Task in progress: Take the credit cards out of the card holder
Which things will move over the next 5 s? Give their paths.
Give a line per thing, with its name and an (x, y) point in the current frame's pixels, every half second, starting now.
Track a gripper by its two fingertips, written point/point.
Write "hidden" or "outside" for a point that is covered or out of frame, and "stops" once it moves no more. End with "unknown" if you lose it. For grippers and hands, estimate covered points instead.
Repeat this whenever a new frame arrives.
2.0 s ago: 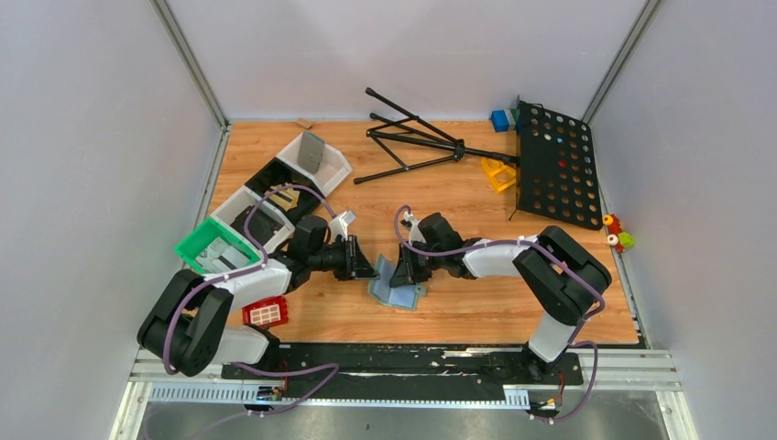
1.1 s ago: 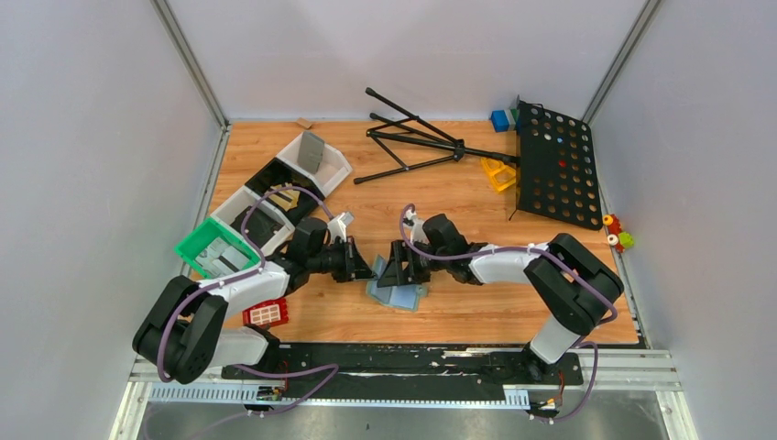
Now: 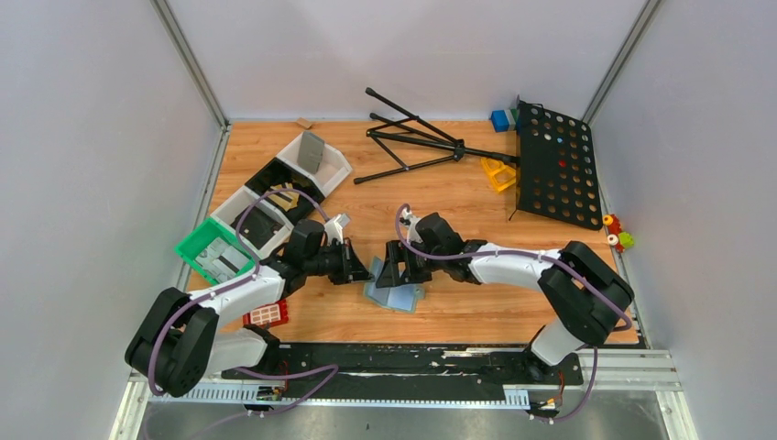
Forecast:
light blue-green card holder: (392, 287) (391, 287) (390, 287) (390, 287) (387, 287) (387, 287) (393, 275) (399, 263) stops
white card with black stripe: hidden hidden hidden (401, 290) (400, 289) (399, 289) (407, 277) (414, 264) stops
white patterned card: hidden hidden hidden (379, 283) (377, 286) (375, 285) (379, 272) (385, 262) (387, 265) stops
robot's left gripper: (374, 278)/(374, 278) (373, 279)/(373, 279) (370, 280)/(370, 280) (370, 280)/(370, 280) (366, 282)/(374, 280) (371, 285)/(371, 285) (377, 273)/(377, 273) (381, 261)/(381, 261) (377, 264)/(381, 262) (377, 262)/(382, 262) (399, 268)/(403, 269)
robot's right gripper: (378, 285)/(397, 282) (373, 288)/(395, 283) (380, 286)/(396, 283) (391, 287)/(402, 285) (403, 291)/(403, 291) (408, 291)/(410, 290) (417, 271)/(443, 267) (422, 269)/(439, 268) (423, 264)/(423, 264) (420, 269)/(420, 269) (418, 267)/(418, 267)

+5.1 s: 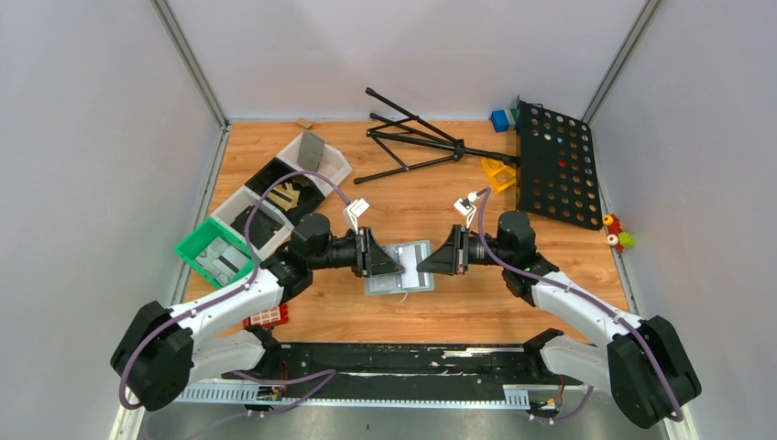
light blue-green card holder: (398, 267) (398, 266) (401, 266) (404, 266) (405, 263) (411, 262) (419, 266) (422, 274) (422, 273) (421, 267) (421, 266)
white card with black stripe: (413, 266) (410, 265) (408, 266) (407, 266) (408, 263) (398, 261) (367, 251) (315, 230) hidden (233, 258) (232, 259)
white patterned card: (385, 270) (383, 268) (385, 267) (387, 267) (387, 265) hidden (404, 269) (409, 277) (409, 275) stops
robot's left gripper: (400, 268)/(403, 268) (403, 268)/(403, 268) (398, 270)/(398, 270) (399, 268)/(401, 268) (402, 266)/(402, 266) (392, 264)/(392, 264) (371, 263)/(371, 263) (313, 233)/(313, 233) (241, 223)/(241, 223) (227, 240)/(227, 240) (229, 240)/(229, 240)
robot's right gripper: (417, 267)/(417, 267) (417, 266)/(417, 266) (421, 266)/(421, 266) (422, 265)/(422, 265) (422, 263)/(422, 263) (427, 261)/(427, 261) (430, 266)/(430, 267) (433, 273)/(433, 273) (433, 271)/(433, 271) (432, 263)/(432, 263) (432, 264)/(432, 264)

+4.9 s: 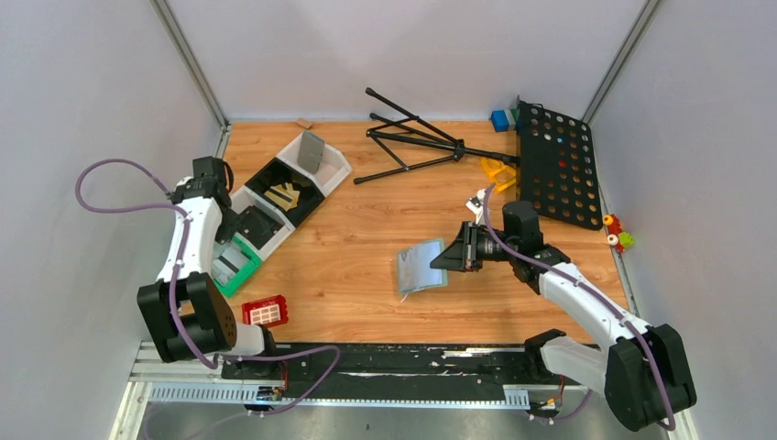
light blue-green card holder: (421, 266) (420, 266) (420, 265) (419, 264) (418, 263) (413, 251) (412, 244) (410, 243) (408, 249) (408, 257) (402, 266)
white patterned card: (408, 270) (407, 269) (407, 269) (405, 267) (404, 265) (397, 253) (393, 247) (391, 246) (391, 252) (392, 259) (386, 267)
robot's left gripper: (227, 241)/(227, 240) (231, 244)/(236, 239) (226, 249)/(236, 237) (231, 254)/(239, 245) (286, 239)/(303, 228) (347, 256)/(359, 248) (372, 248)/(377, 241) (380, 243)/(379, 239) (380, 245)/(380, 243) (386, 253)/(386, 253) (380, 262)/(380, 262)
robot's right gripper: (432, 264)/(432, 264) (430, 262)/(430, 262) (430, 262)/(430, 262) (429, 261)/(430, 261) (428, 259)/(428, 259) (428, 249)/(428, 249) (428, 241)/(428, 241) (429, 241)/(429, 241) (429, 249)/(429, 249) (430, 254)/(430, 254) (442, 257)/(447, 257)

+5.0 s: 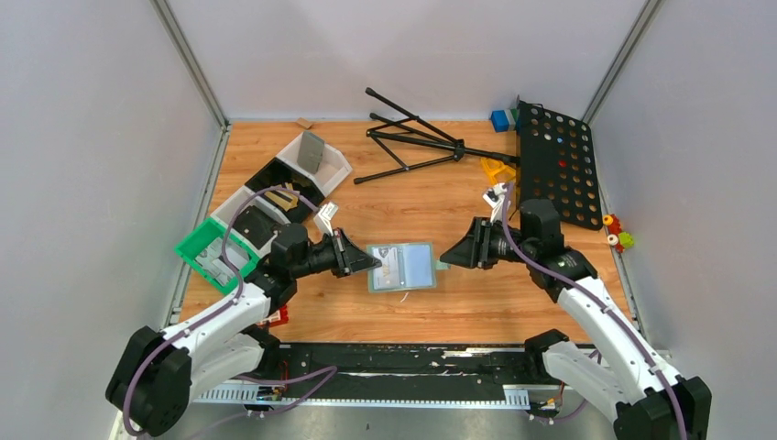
white patterned card: (386, 267) (388, 279) (391, 279) (392, 275) (392, 273) (393, 273) (396, 273) (398, 273) (404, 270) stops
robot's left gripper: (380, 262)/(380, 262) (380, 280)/(380, 280) (386, 271)/(386, 271) (386, 269)/(386, 269) (386, 267)/(386, 267) (384, 269)/(384, 268) (383, 273)/(384, 272) (384, 271)/(384, 271) (384, 269)/(384, 269) stops
robot's right gripper: (442, 257)/(447, 257) (416, 279)/(419, 279) (404, 277)/(406, 278) (402, 279)/(403, 279) (400, 281)/(400, 281) (399, 280)/(399, 280) (404, 280)/(404, 280) (404, 281)/(404, 281) (412, 275)/(412, 275) (421, 273)/(421, 273) (410, 277)/(410, 277)

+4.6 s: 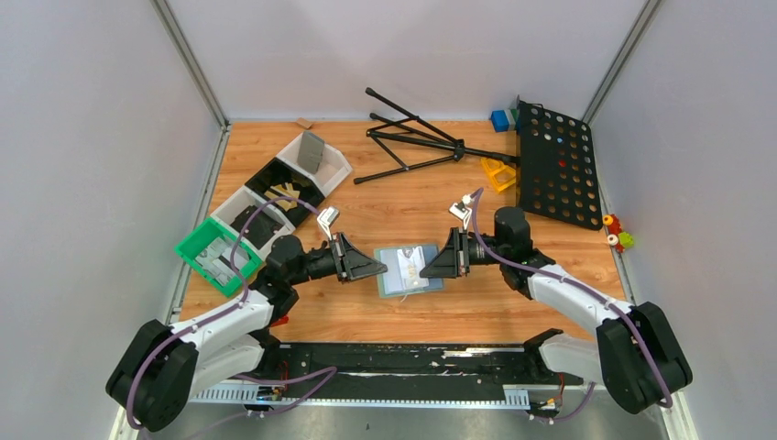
robot's right gripper: (421, 273)/(421, 273) (410, 278)/(410, 278) (407, 278)/(408, 278) (406, 274)/(406, 274) (412, 272)/(412, 272) (411, 275)/(411, 275) (406, 279)/(406, 279) (403, 280)/(403, 280) (405, 277)/(405, 277) (411, 276)/(411, 276) (419, 275)/(419, 275)

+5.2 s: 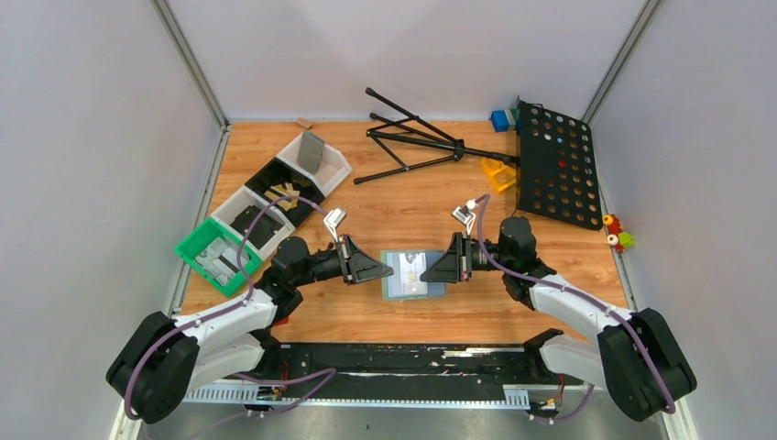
light blue-green card holder: (414, 275) (417, 276) (418, 278) (415, 294) (414, 300) (415, 299) stops
white patterned card: (413, 273) (411, 276) (404, 278) (402, 293) (403, 299) (403, 297) stops
robot's left gripper: (391, 269)/(391, 269) (393, 269)/(394, 267) (394, 273)/(395, 272) (392, 294)/(392, 294) stops
robot's right gripper: (421, 276)/(421, 276) (421, 279)/(421, 279) (410, 280)/(410, 280) (406, 298)/(406, 298) (406, 299)/(407, 300) (409, 297)/(409, 297) stops

